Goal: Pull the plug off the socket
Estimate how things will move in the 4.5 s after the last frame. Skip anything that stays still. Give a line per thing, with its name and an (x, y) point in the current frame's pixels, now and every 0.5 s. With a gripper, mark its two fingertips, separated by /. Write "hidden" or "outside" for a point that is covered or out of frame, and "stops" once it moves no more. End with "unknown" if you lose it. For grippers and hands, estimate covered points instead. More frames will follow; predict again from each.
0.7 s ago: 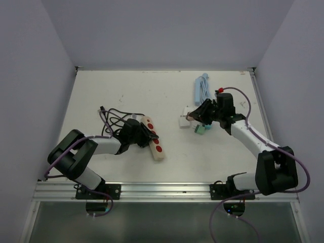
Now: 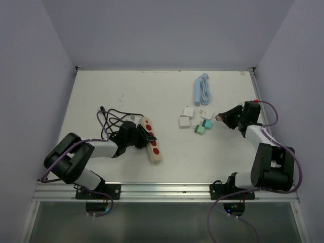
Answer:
beige power strip with red sockets: (151, 140) (152, 140) (152, 138) (145, 128) (134, 120) stops
robot's left gripper: (151, 142)/(155, 139) (151, 142)/(155, 140) (153, 141)/(157, 139) (147, 130)/(150, 127) (133, 122)/(140, 116) (124, 126)/(134, 119) (110, 112)/(123, 105) (60, 87)/(82, 77) (44, 101)/(67, 90) (40, 107)/(63, 95)
robot's right gripper: (220, 115)/(222, 119) (217, 117)/(219, 122) (217, 121)/(225, 132) (220, 119)/(229, 130) (218, 115)/(227, 126) (220, 108)/(230, 118) (224, 100)/(237, 108) (244, 88)/(265, 96) (270, 111)/(295, 119) (272, 116)/(297, 124)

